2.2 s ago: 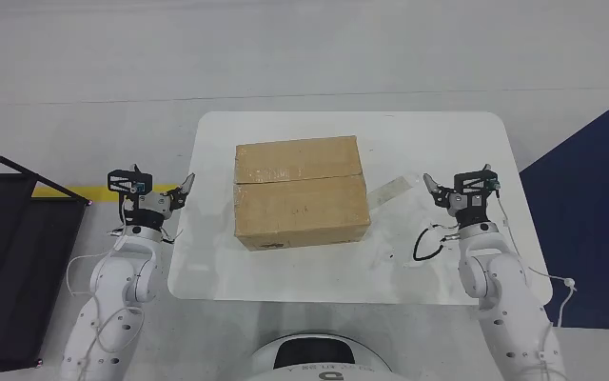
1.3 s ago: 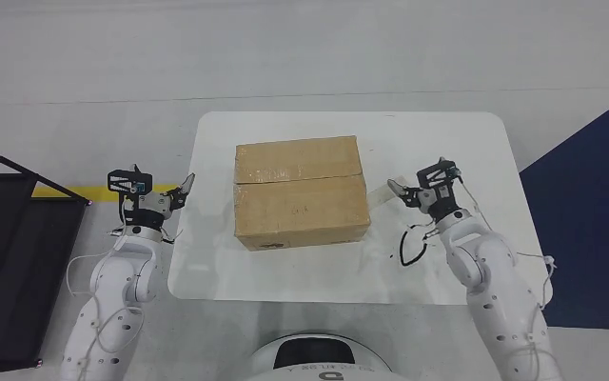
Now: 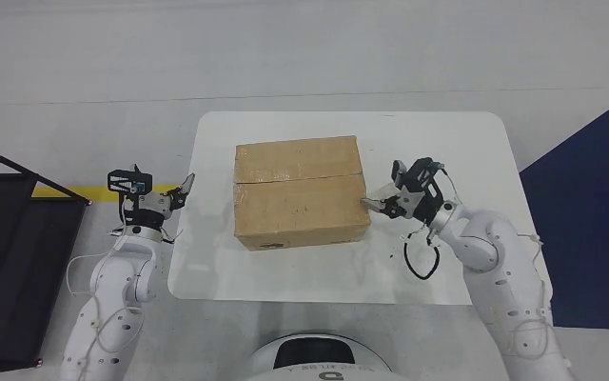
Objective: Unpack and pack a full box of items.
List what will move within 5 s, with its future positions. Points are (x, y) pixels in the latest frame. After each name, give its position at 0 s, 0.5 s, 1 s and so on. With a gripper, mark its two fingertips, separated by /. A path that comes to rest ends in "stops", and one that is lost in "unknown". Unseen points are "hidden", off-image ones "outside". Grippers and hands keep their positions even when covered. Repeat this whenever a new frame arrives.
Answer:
brown cardboard box: (301, 193) (301, 193) (301, 193) (299, 194) (299, 194) (299, 194) (299, 200) (300, 210) stops
robot's right gripper: (358, 204)/(389, 165) (368, 174)/(408, 147) (353, 181)/(390, 151) (354, 206)/(379, 166) (367, 187)/(402, 156) (351, 184)/(387, 155) (351, 209)/(376, 168) (349, 244)/(375, 198) (363, 220)/(397, 179) (354, 193)/(391, 163) (346, 180)/(387, 153)

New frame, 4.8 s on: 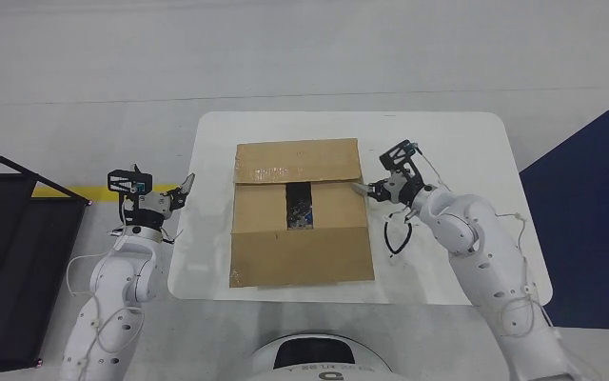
brown cardboard box: (301, 212) (301, 212) (300, 196) (300, 192) (300, 192) (300, 192) (300, 192) (302, 192) (307, 191) stops
robot's left gripper: (132, 167)/(195, 176) (132, 167)/(195, 176) (132, 167)/(195, 176) (132, 167)/(195, 176) (200, 148)/(255, 184) (271, 156)/(304, 202) (293, 140)/(339, 187) (332, 147)/(368, 197) (332, 144)/(366, 192) (335, 143)/(370, 190) (200, 115)/(269, 144)
robot's right gripper: (349, 187)/(388, 159) (347, 147)/(396, 126) (346, 117)/(395, 111) (341, 128)/(382, 110) (380, 191)/(415, 167) (367, 196)/(405, 174) (360, 202)/(396, 177) (464, 214)/(494, 196) (458, 215)/(492, 194) (459, 216)/(492, 198) (487, 202)/(517, 182)

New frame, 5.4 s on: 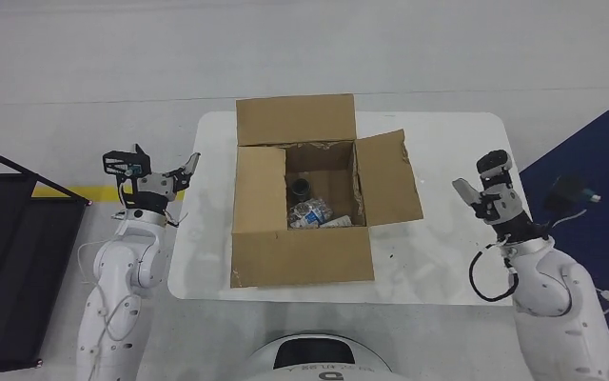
robot's left gripper: (135, 147)/(200, 155) (134, 151)/(198, 158) (134, 151)/(198, 158) (130, 154)/(192, 163) (160, 158)/(216, 179) (181, 157)/(233, 183) (191, 145)/(244, 172) (98, 148)/(163, 153) (95, 147)/(161, 151) (117, 133)/(182, 145) (117, 133)/(182, 145)
robot's right gripper: (453, 183)/(487, 151) (425, 180)/(460, 146) (299, 207)/(325, 152) (285, 225)/(302, 175) (272, 203)/(289, 171) (263, 216)/(273, 182) (254, 229)/(253, 177) (232, 245)/(230, 192) (219, 227)/(219, 178) (266, 237)/(271, 180) (271, 214)/(288, 169)

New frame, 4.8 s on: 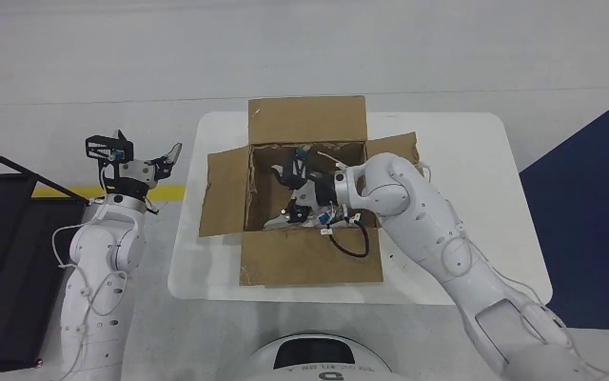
dark cylindrical cup: hidden (310, 190) (310, 190) (310, 188) (305, 184) (302, 174) (303, 163) (398, 172) (462, 192) (457, 192) (464, 200)
robot's right gripper: (265, 231)/(270, 175) (289, 203)/(319, 174) (290, 196)/(328, 176) (285, 200)/(324, 179) (296, 192)/(313, 184) (285, 184)/(300, 171) (292, 172)/(309, 154) (415, 166)/(437, 158) (457, 187)/(469, 191) (453, 186)/(462, 192) (457, 189)/(469, 197)

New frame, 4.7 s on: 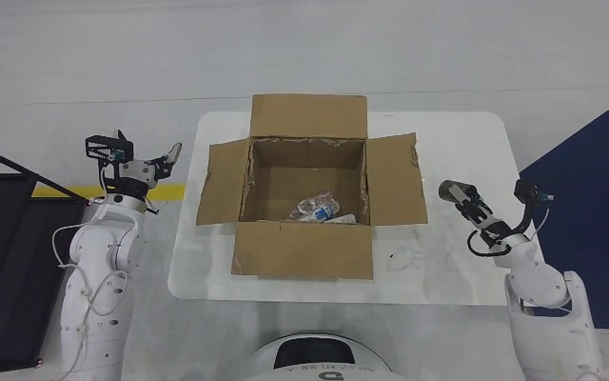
dark cylindrical cup: (457, 192) (468, 205) (471, 212) (470, 211) (469, 211) (469, 211) hidden hidden hidden hidden (469, 211)
robot's right gripper: (453, 186)/(462, 193) (463, 197)/(476, 206) (466, 205)/(482, 216) (460, 202)/(480, 215) (461, 187)/(495, 212) (465, 185)/(488, 206) (403, 184)/(433, 178) (391, 190)/(424, 178) (305, 180)/(347, 159) (298, 189)/(342, 165) (300, 201)/(344, 182)

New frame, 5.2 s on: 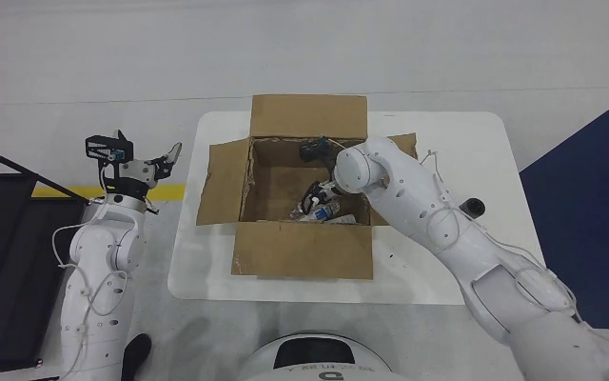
clear plastic water bottle: (316, 211) (316, 212) (306, 211) (295, 210) (296, 211) (298, 204) (299, 198) (301, 191) (301, 191) (301, 188) (302, 186)
robot's right gripper: (301, 205)/(344, 186) (305, 210)/(340, 195) (312, 204)/(328, 197) (324, 189)/(325, 189) (303, 214)/(329, 193) (286, 228)/(314, 190) (285, 208)/(307, 184) (289, 193)/(323, 166) (290, 202)/(319, 176) (296, 193)/(313, 178) (294, 187)/(302, 179)

